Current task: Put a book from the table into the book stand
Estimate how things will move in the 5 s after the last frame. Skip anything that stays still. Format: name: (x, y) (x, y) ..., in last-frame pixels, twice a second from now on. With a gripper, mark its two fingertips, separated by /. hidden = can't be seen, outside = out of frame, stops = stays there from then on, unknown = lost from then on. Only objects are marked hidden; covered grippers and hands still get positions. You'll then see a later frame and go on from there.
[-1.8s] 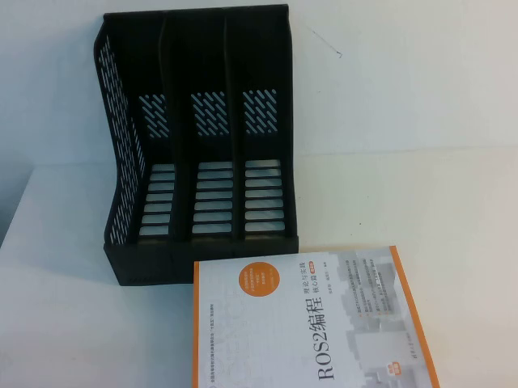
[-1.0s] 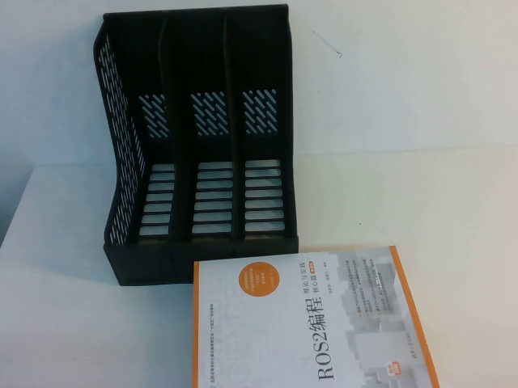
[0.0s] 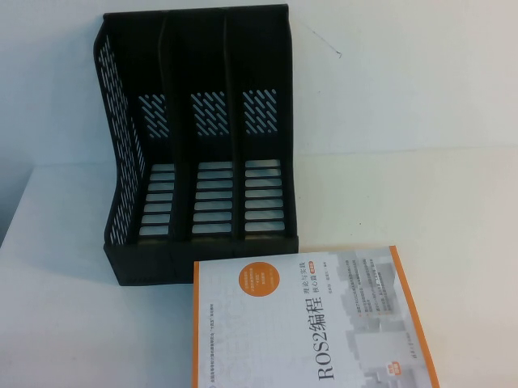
robot's left gripper: outside outside outside outside outside outside outside (116, 313)/(116, 313) (181, 329)/(181, 329) (191, 327)/(191, 327) (188, 330)/(188, 330)
robot's right gripper: outside outside outside outside outside outside outside outside outside outside (513, 317)/(513, 317)

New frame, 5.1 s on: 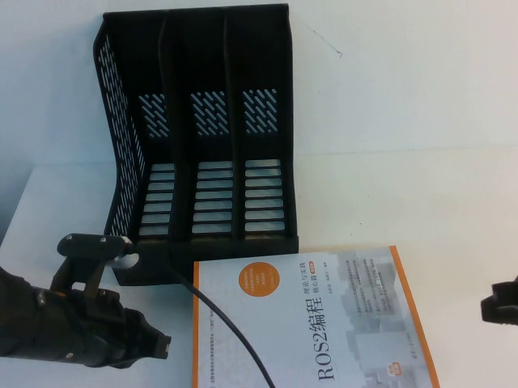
white and orange ROS2 book: (304, 327) (304, 327) (290, 328) (257, 331) (250, 331) (250, 331) (250, 331) (250, 331) (250, 331) (244, 328) (214, 305)
robot's left gripper: (188, 331)/(188, 331) (176, 295)/(176, 295) (129, 276)/(129, 276) (117, 301)/(117, 301) (88, 317)/(88, 317) (128, 301)/(138, 296) (139, 312)/(160, 290) (172, 320)/(184, 294) (190, 316)/(195, 300) (186, 299)/(188, 294) (165, 253)/(168, 251)
robot's right gripper: (488, 311)/(488, 311) (458, 313)/(459, 313) (415, 320)/(415, 320) (371, 320)/(371, 320) (430, 269)/(430, 269) outside outside outside outside outside outside

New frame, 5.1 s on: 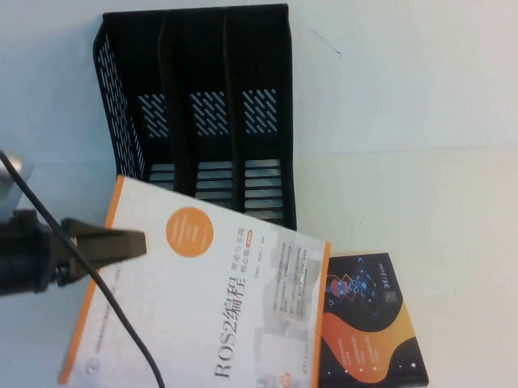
white and orange ROS2 book: (207, 299) (102, 103) (47, 39) (38, 49) (28, 65) (46, 69) (71, 102) (98, 115) (100, 138) (104, 147) (122, 140)
robot's left gripper: (156, 225)/(160, 222) outside outside outside outside outside outside (101, 8)/(108, 5) (103, 38)/(110, 35) (111, 52)/(121, 48) (94, 23)/(124, 10)

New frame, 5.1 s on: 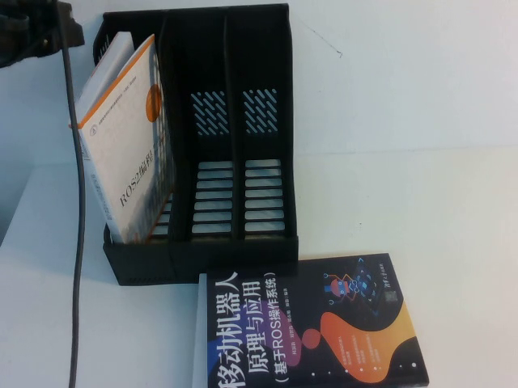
robot's left gripper: (89, 8)/outside outside outside outside outside outside outside outside outside stops

